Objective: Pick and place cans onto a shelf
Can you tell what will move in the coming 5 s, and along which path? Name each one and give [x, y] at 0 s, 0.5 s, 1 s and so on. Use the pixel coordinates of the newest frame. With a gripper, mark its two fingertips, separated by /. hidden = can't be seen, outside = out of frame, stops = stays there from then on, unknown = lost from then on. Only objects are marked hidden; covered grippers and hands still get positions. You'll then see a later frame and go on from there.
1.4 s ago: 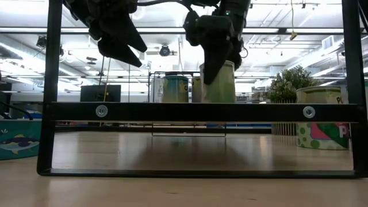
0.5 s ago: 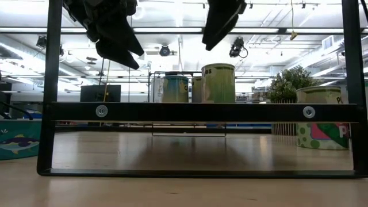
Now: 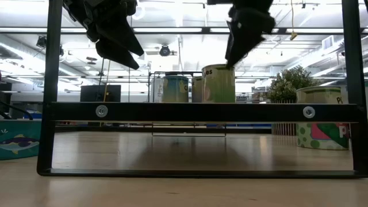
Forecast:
yellow-green oranges can: [219, 85] [215, 85] [211, 85] stops
blue and yellow peas can: [319, 115] [319, 115] [319, 115] [320, 115] [322, 115] [305, 94] [278, 73] [235, 69] [192, 66] [173, 71] [171, 78]
robot's left gripper: [140, 68]/[144, 54] [139, 69]/[143, 54] [138, 70]/[142, 55] [138, 70]/[140, 55] [138, 70]/[140, 55] [136, 71]/[137, 54] [136, 71]/[137, 54] [133, 74]/[132, 58] [119, 59]/[112, 41] [107, 77]/[99, 61] [112, 72]/[106, 53]
robot's right gripper: [228, 70]/[227, 60] [231, 87]/[230, 72] [243, 84]/[239, 70] [281, 84]/[282, 83] [308, 109]/[314, 110] [319, 108]/[320, 110] [277, 48]/[279, 58] [238, 11]/[230, 34] [179, 28]/[174, 41] [172, 56]/[165, 64] [175, 61]/[168, 65]

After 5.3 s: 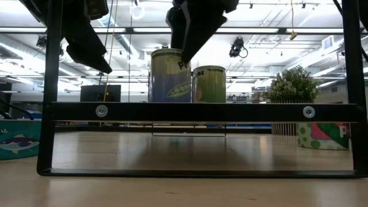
blue and yellow peas can: [170, 78] [169, 78] [168, 78] [165, 79] [166, 80] [170, 82] [171, 84] [173, 85] stops
robot's left gripper: [112, 72]/[106, 52] [132, 79]/[144, 73] [143, 79]/[153, 70] [133, 84]/[140, 75] [138, 81]/[144, 70] [141, 81]/[152, 76] [146, 73]/[152, 65] [147, 75]/[159, 72] [136, 67]/[133, 54] [130, 65]/[123, 44] [128, 68]/[122, 47]
robot's right gripper: [185, 62]/[174, 61] [191, 61]/[181, 56] [190, 65]/[180, 56] [190, 68]/[181, 57] [185, 61]/[177, 53] [181, 66]/[175, 59] [165, 64]/[163, 56] [170, 77]/[168, 66] [193, 38]/[186, 35] outside/[219, 5] [270, 2]/[257, 8]

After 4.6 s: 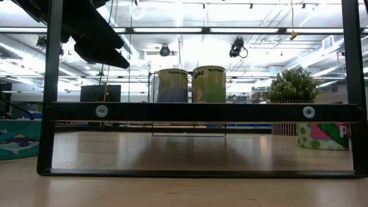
short green polka-dot can: [323, 128] [323, 128] [323, 128] [323, 128] [334, 128] [345, 128] [347, 128] [351, 126] [292, 61] [260, 44] [239, 69]
robot's left gripper: [129, 66]/[123, 45] [126, 69]/[118, 45] [125, 72]/[115, 46] [124, 74]/[112, 50] [123, 74]/[112, 51] [122, 75]/[110, 52] [121, 77]/[109, 55] [121, 77]/[108, 55] [119, 78]/[105, 56] [119, 78]/[105, 56] [118, 81]/[106, 59]
robot's right gripper: outside/[222, 1] [279, 3]/[267, 11] [302, 72]/[295, 79] [305, 105]/[305, 110] [313, 117]/[314, 121] [315, 114]/[314, 117] [328, 125]/[329, 125] [339, 130]/[336, 128] [281, 54]/[275, 71] [250, 22]/[242, 47] [231, 63]/[220, 74]

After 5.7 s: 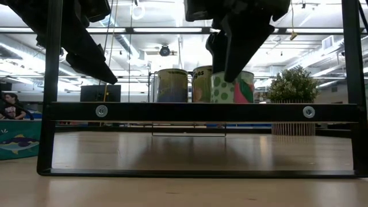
short green polka-dot can: [232, 89] [232, 89] [228, 90] [222, 91] [221, 91] [221, 91] [217, 92] stops
robot's left gripper: [117, 82]/[104, 60] [117, 82]/[104, 61] [116, 83]/[104, 61] [116, 83]/[103, 61] [112, 84]/[96, 59] [111, 83]/[93, 57] [111, 83]/[93, 57] [83, 91]/[49, 52] [49, 118]/outside [20, 92]/outside outside
robot's right gripper: [227, 82]/[215, 86] [228, 72]/[212, 70] [247, 77]/[229, 71] [243, 93]/[229, 80] [232, 64]/[221, 57] [228, 80]/[211, 69] [223, 86]/[210, 72] [237, 49]/[226, 45] [238, 36]/[229, 36] stops

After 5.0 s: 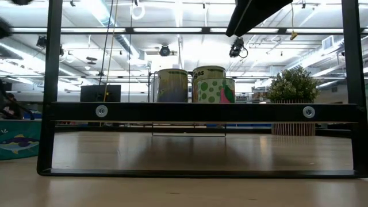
short red and white can: hidden hidden hidden hidden hidden hidden [156, 88] [161, 90] [167, 91] [170, 92] [172, 93]
robot's left gripper: outside outside outside outside [45, 68]/[5, 57] [158, 81]/[142, 71] [172, 102]/[158, 99] [184, 86]/[167, 89] [177, 75]/[158, 90] [183, 63]/[168, 80] [174, 62]/[168, 80]
robot's right gripper: [236, 36]/[228, 36] [235, 36]/[227, 36] [233, 35]/[225, 35] [232, 34]/[225, 35] [235, 34]/[226, 36] [253, 36]/[241, 39] [254, 33]/[241, 37] [253, 33]/[240, 37] [250, 32]/[238, 36] [250, 30]/[239, 36] [238, 75]/[234, 67]

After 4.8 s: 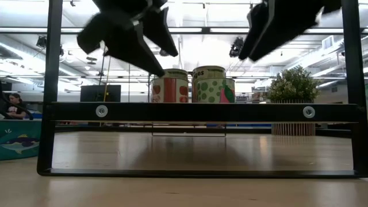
tall pale can with red and green pictures: hidden hidden hidden hidden hidden hidden hidden hidden hidden [332, 78] [278, 51]
robot's left gripper: [177, 57]/[165, 76] [175, 66]/[172, 83] [172, 59]/[167, 78] [171, 57]/[165, 76] [170, 58]/[165, 76] [129, 73]/[107, 84] [105, 90]/[77, 96] [106, 90]/[78, 95] [100, 93]/[69, 93] [95, 95]/[63, 92] [96, 94]/[71, 91]
robot's right gripper: [249, 63]/[239, 60] [229, 78]/[227, 69] [229, 62]/[226, 57] [231, 81]/[224, 63] [227, 88]/[222, 70] [269, 65]/[254, 66] outside/[347, 92] outside outside [319, 56]/[306, 72] [262, 37]/[252, 58]

